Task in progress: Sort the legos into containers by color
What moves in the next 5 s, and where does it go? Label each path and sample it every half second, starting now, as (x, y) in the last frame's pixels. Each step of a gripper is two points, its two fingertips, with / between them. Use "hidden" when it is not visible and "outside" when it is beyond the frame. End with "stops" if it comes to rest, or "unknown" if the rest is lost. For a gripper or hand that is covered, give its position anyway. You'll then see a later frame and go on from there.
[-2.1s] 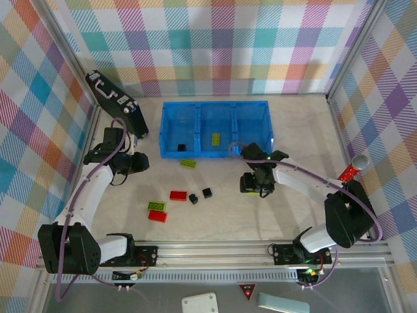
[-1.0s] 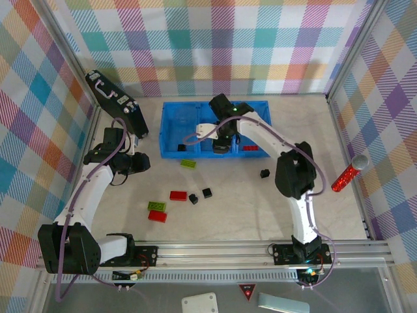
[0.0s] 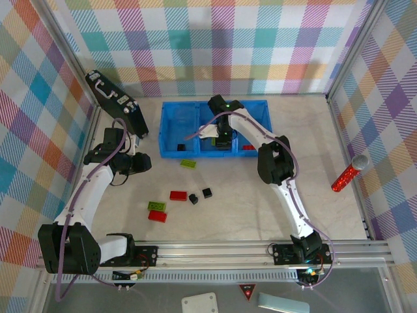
robot's right gripper: (223, 146)/(222, 133) (222, 138)/(221, 121) (219, 146)/(223, 128) (225, 168)/(235, 154) (235, 169)/(250, 161) (254, 166)/(268, 163) (259, 169)/(273, 168) (262, 173)/(274, 171) (263, 172)/(272, 171) (262, 169)/(271, 168) (242, 164)/(250, 162)

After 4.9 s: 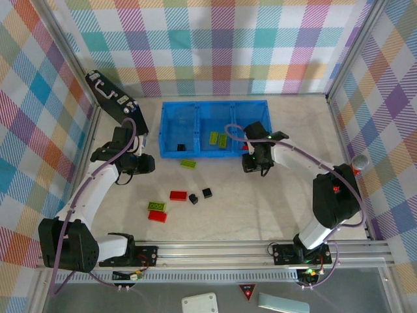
robot's left gripper: (138, 164)/(147, 163) (137, 163)/(146, 161) (137, 163)/(146, 161) (137, 163)/(146, 161) (138, 163)/(147, 161) (138, 162)/(146, 161) (138, 162)/(146, 161) (138, 164)/(147, 163) (147, 171)/(156, 170) (158, 174)/(168, 174) (167, 182)/(178, 182)
robot's right gripper: (249, 167)/(257, 165) (216, 162)/(223, 159) (190, 154)/(197, 151) (175, 146)/(180, 143) (172, 143)/(178, 140) (170, 142)/(179, 137) (165, 139)/(175, 134) (181, 151)/(191, 146) (205, 165)/(216, 160) (224, 175)/(235, 170) (233, 180)/(244, 176)

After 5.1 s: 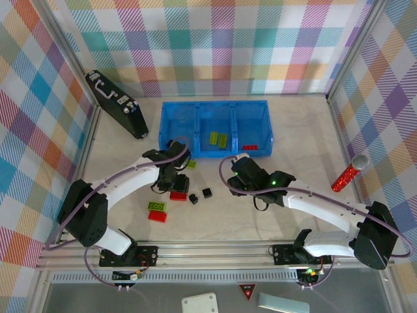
red lego brick: (178, 196) (178, 196) (178, 195) (177, 195) (177, 195) (177, 195) hidden (198, 180) (206, 188) (207, 189) (215, 185)
robot's left gripper: (169, 183)/(181, 184) (164, 188)/(183, 190) (166, 190)/(184, 191) (165, 189)/(183, 191) (166, 189)/(183, 191) (168, 188)/(182, 190) (177, 170)/(190, 175) (191, 169)/(199, 181) (203, 174)/(207, 189) stops
robot's right gripper: (233, 180)/(245, 176) (234, 181)/(246, 177) (234, 182)/(246, 178) (234, 182)/(246, 178) (234, 183)/(245, 179) (237, 185)/(249, 181) (238, 183)/(249, 182) (231, 180)/(241, 180) (216, 178)/(224, 180) (205, 181)/(211, 184) (205, 183)/(209, 185)

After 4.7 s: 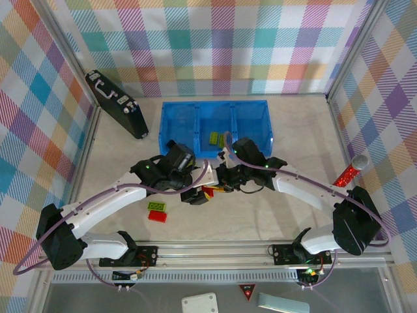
red lego brick: (207, 189) (221, 181) (235, 172) (249, 150) (248, 133) (242, 135) stops
robot's left gripper: (203, 176)/(208, 191) (203, 175)/(208, 191) (202, 173)/(207, 191) (200, 172)/(206, 190) (200, 173)/(206, 190) (201, 175)/(207, 191) (201, 174)/(207, 191) (200, 174)/(207, 190) (193, 167)/(205, 180) (167, 180)/(185, 186) (150, 197)/(170, 197)
robot's right gripper: (204, 183)/(210, 185) (206, 183)/(210, 184) (223, 176)/(228, 177) (250, 146)/(255, 146) (248, 125)/(253, 125) (243, 131)/(247, 131) (240, 132)/(246, 133) (242, 127)/(248, 128) (246, 136)/(252, 138) (249, 149)/(256, 150) (251, 159)/(258, 160)

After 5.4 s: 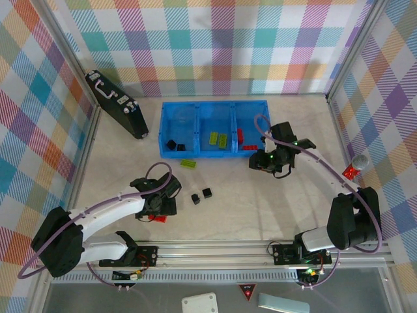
red lego brick: (157, 217) (158, 217) (162, 217) (166, 217) (170, 214) (181, 199) (192, 183) (201, 168) (198, 162) stops
robot's left gripper: (143, 206)/(166, 202) (147, 210)/(169, 206) (154, 212)/(171, 209) (156, 208)/(174, 206) (161, 210)/(176, 210) (169, 206)/(183, 204) (188, 181)/(200, 174) (193, 165)/(202, 155) (187, 159)/(193, 148) (185, 159)/(191, 148) (183, 161)/(190, 148)
robot's right gripper: (252, 165)/(259, 166) (253, 166)/(260, 168) (254, 168)/(261, 169) (253, 168)/(260, 169) (253, 168)/(260, 169) (252, 167)/(260, 168) (240, 169)/(247, 169) (216, 173)/(223, 168) (194, 173)/(201, 165) (191, 158)/(196, 153) (191, 158)/(195, 155)

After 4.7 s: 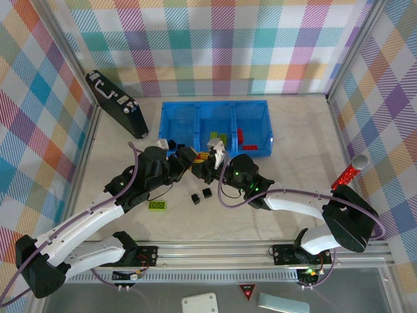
red lego brick: (197, 160) (203, 158) (222, 151) (244, 142) (252, 130) (247, 132) stops
robot's left gripper: (184, 159)/(190, 148) (181, 163)/(189, 151) (173, 167)/(186, 158) (166, 173)/(181, 166) (158, 176)/(174, 169) (153, 178)/(169, 170) (151, 178)/(166, 171) (151, 178)/(166, 171) (146, 180)/(163, 173) (150, 186)/(167, 180) (169, 187)/(183, 183)
robot's right gripper: (191, 157)/(195, 154) (196, 161)/(200, 158) (220, 150)/(225, 148) (242, 138)/(247, 137) (251, 125)/(256, 124) (246, 128)/(251, 128) (245, 132)/(251, 132) (244, 131)/(252, 132) (246, 125)/(254, 125) (245, 134)/(254, 134) (249, 153)/(259, 153)

